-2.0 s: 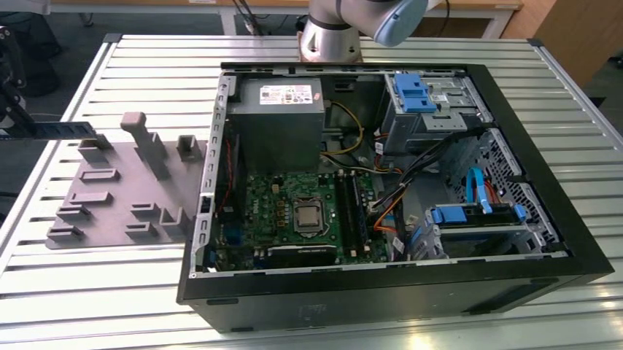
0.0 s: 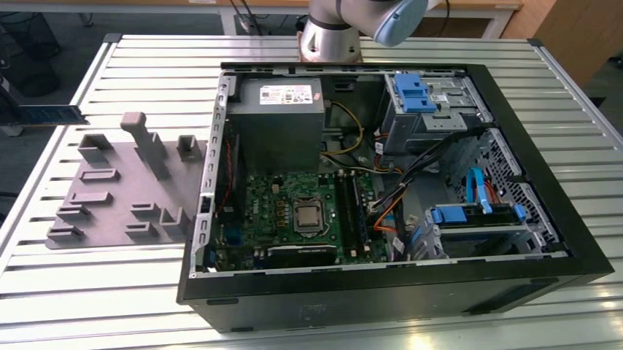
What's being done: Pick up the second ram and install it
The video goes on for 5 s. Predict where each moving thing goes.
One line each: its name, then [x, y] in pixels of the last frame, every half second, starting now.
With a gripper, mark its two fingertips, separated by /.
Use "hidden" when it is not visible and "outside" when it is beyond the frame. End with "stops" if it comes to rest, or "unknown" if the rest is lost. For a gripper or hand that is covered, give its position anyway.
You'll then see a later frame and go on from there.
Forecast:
blue RAM stick: [16, 115] [12, 111] [9, 107] [5, 103] [1, 97] [0, 92] [0, 85] [0, 79] [0, 75] [3, 73] [20, 73]
gripper: [22, 124]/[20, 127] [18, 121]/[17, 123] [15, 117]/[13, 119] [11, 113]/[9, 116] [6, 108]/[5, 111] [1, 103]/outside outside outside outside outside outside

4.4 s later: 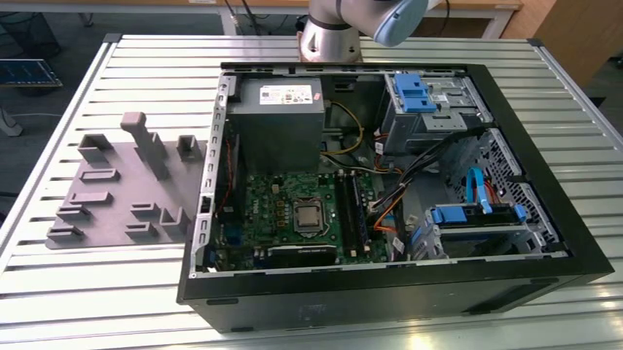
blue RAM stick: [0, 73] [17, 73] [33, 74] [50, 74] [67, 75] [85, 75] [104, 75] [123, 76] [141, 76] [160, 77] [180, 78]
gripper: outside outside [19, 86]/[17, 88] [44, 86]/[42, 89] [68, 87]/[67, 89] [93, 87]/[92, 90] [115, 88]/[113, 91] [129, 89]/[128, 91] [144, 89]/[143, 92] [161, 90]/[160, 92] [179, 90]/[179, 93]

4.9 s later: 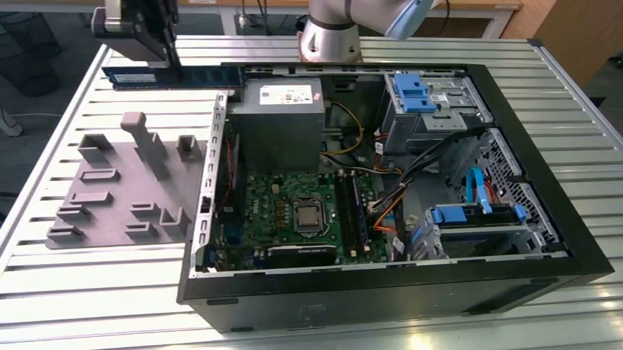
blue RAM stick: [175, 78] [199, 78] [222, 79] [244, 80] [264, 81] [283, 81] [303, 83] [322, 85] [337, 88] [344, 88] [344, 88]
gripper: [176, 90]/[175, 93] [197, 91]/[197, 94] [220, 92]/[219, 94] [241, 92]/[241, 95] [260, 93]/[260, 95] [278, 94]/[278, 96] [298, 95]/[298, 97] [316, 97]/[316, 99] [331, 99]/[331, 101] [337, 100]/[337, 103] [337, 100]/[338, 103]

